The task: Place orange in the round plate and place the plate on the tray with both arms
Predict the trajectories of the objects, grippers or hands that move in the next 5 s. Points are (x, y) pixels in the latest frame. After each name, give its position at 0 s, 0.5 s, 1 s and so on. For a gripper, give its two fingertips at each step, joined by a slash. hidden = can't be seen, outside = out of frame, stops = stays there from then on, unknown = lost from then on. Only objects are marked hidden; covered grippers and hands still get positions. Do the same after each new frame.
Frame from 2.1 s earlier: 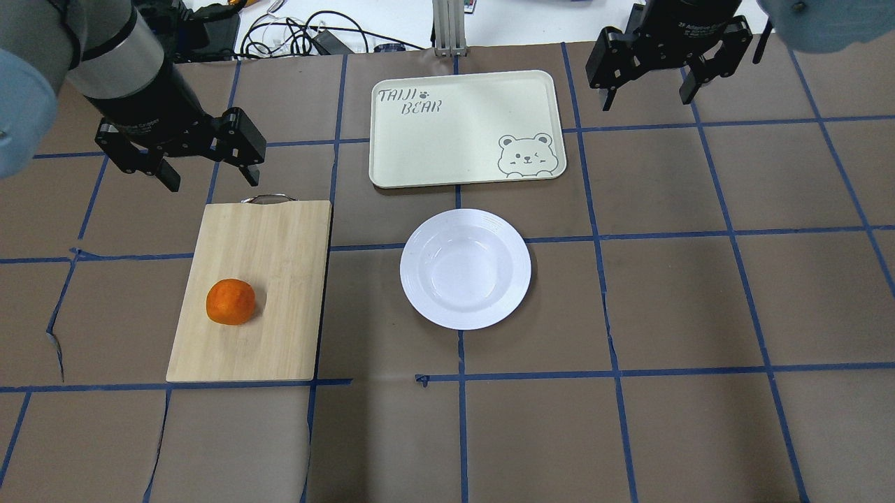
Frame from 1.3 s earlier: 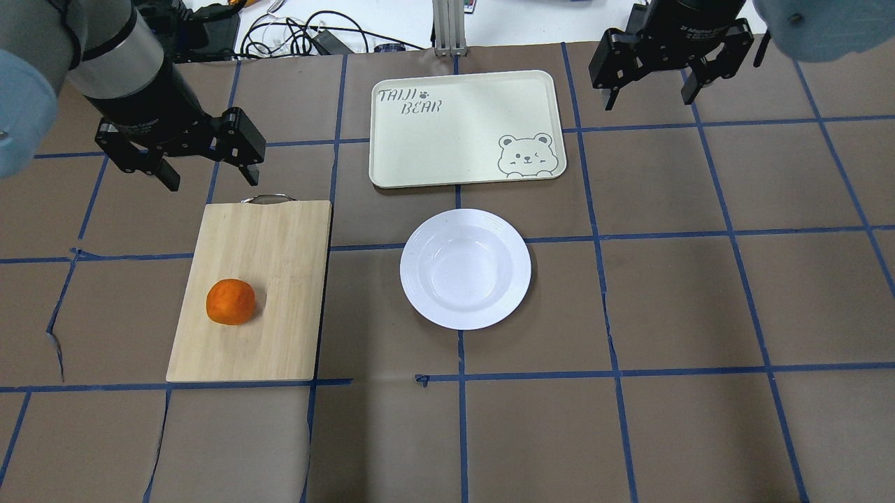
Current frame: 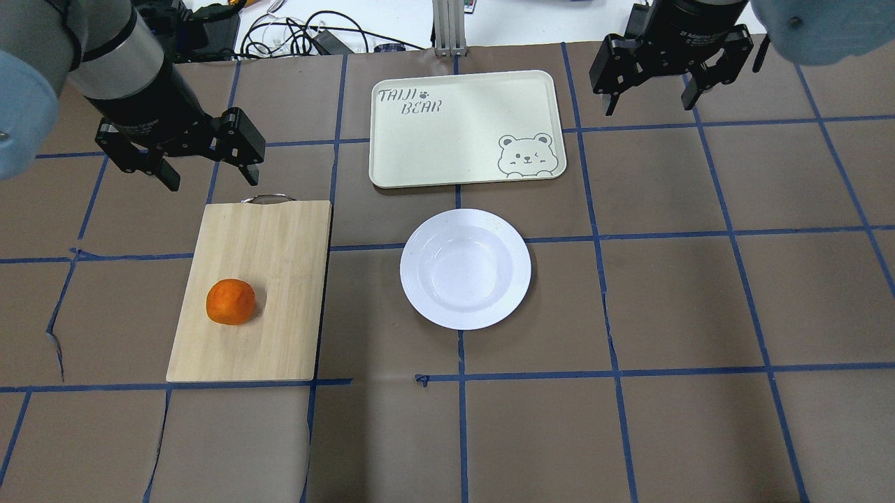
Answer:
orange: (231, 302) (231, 302) (231, 302) (231, 302) (231, 302) (231, 302) (230, 301) (229, 298) (227, 283) (229, 237) (289, 207)
robot's left gripper: (180, 185)/(252, 179) (174, 179)/(246, 174) (119, 181)/(188, 172) (158, 244)/(218, 234) (189, 273)/(241, 271) (203, 283)/(251, 285) (213, 296)/(258, 298) (215, 300)/(260, 301) (217, 288)/(252, 289) (223, 226)/(261, 221) (316, 205)/(354, 194)

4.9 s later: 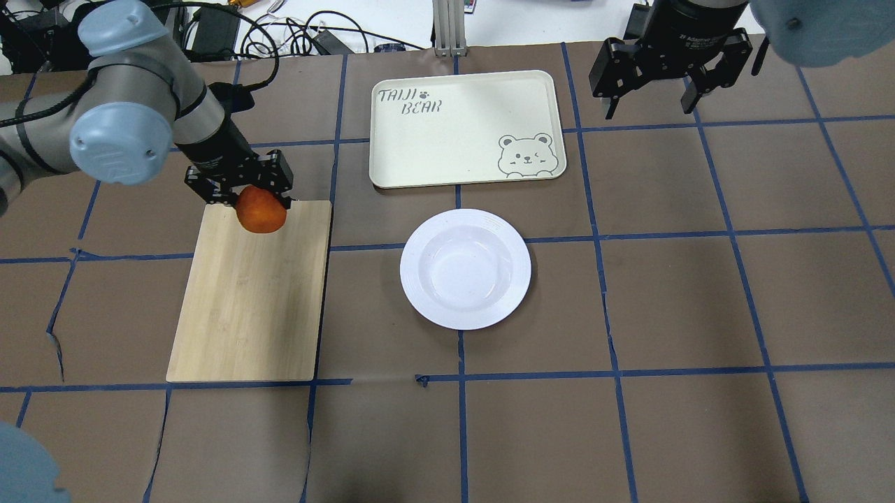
orange: (260, 210) (360, 206) (446, 243) (447, 254) (449, 259) (450, 264) (449, 263) (448, 264) (447, 262) (447, 257) (446, 253)
robot's left gripper: (285, 206)/(324, 196) (388, 218)/(424, 204) (432, 256)/(469, 240) (426, 246)/(473, 223) (330, 187)/(382, 169) (187, 146)/(253, 134) (139, 126)/(213, 112) (154, 161)/(226, 150) (158, 166)/(231, 157) (159, 176)/(231, 169) (159, 179)/(231, 171)
robot's right gripper: (609, 114)/(681, 109) (609, 115)/(681, 111) (608, 119)/(679, 115) (605, 131)/(673, 131) (571, 171)/(629, 177) (525, 231)/(571, 241) (485, 256)/(528, 268) (484, 263)/(524, 275) (496, 270)/(513, 275) (502, 267)/(510, 269) (502, 255)/(506, 256)

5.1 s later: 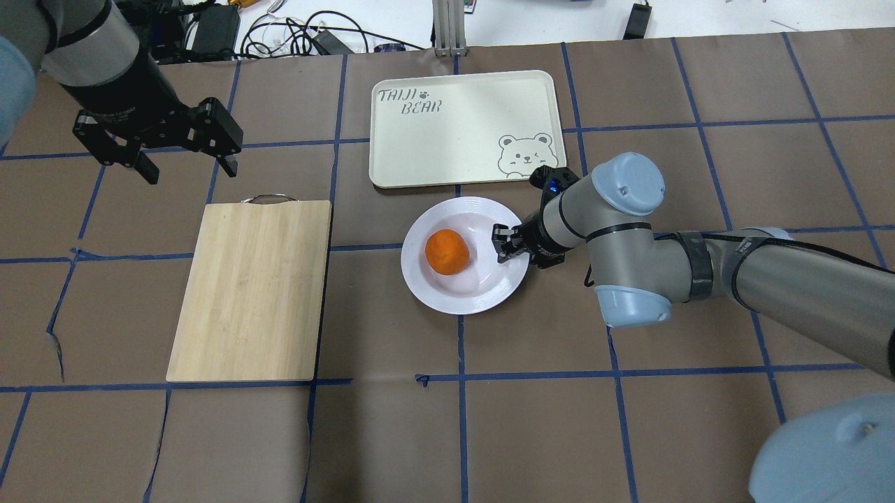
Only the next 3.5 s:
orange: (446, 251) (429, 181) (431, 133) (429, 126) (441, 124) stops
white round plate: (466, 254) (451, 189) (449, 139) (450, 131) (457, 129) stops
robot's right gripper: (499, 249)/(503, 251) (490, 196)/(493, 198) (483, 138)/(486, 140) (488, 135)/(491, 137) (496, 104)/(520, 116) (527, 70)/(577, 78) (563, 50)/(630, 54) (585, 104)/(656, 99)

